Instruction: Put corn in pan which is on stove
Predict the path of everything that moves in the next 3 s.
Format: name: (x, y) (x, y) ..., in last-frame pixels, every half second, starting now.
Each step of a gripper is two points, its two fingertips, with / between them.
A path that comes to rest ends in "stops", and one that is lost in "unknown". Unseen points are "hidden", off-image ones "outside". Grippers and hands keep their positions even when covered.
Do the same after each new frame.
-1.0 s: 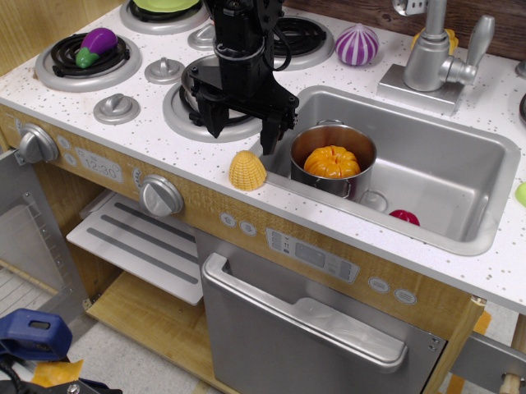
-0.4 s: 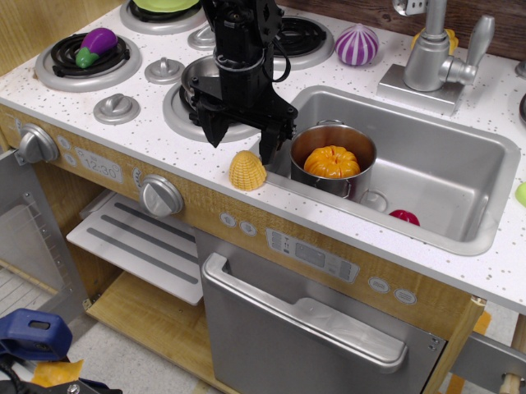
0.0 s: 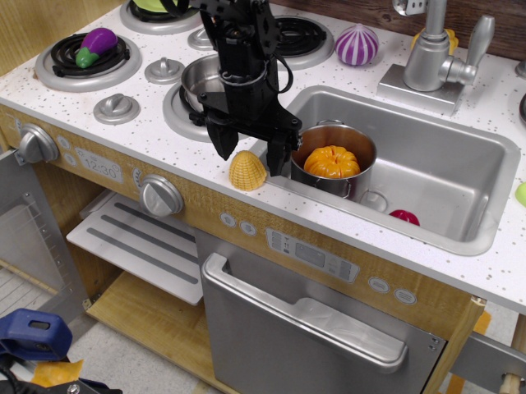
yellow toy corn: (247, 171) (242, 159) (236, 147) (228, 123) (211, 49) (220, 68) (234, 80)
black robot gripper: (225, 159)/(275, 176) (221, 152)/(266, 167) (217, 145)/(257, 157) (211, 125)/(245, 136) (197, 51)/(225, 65) (204, 66)/(233, 80) (205, 68)/(241, 85)

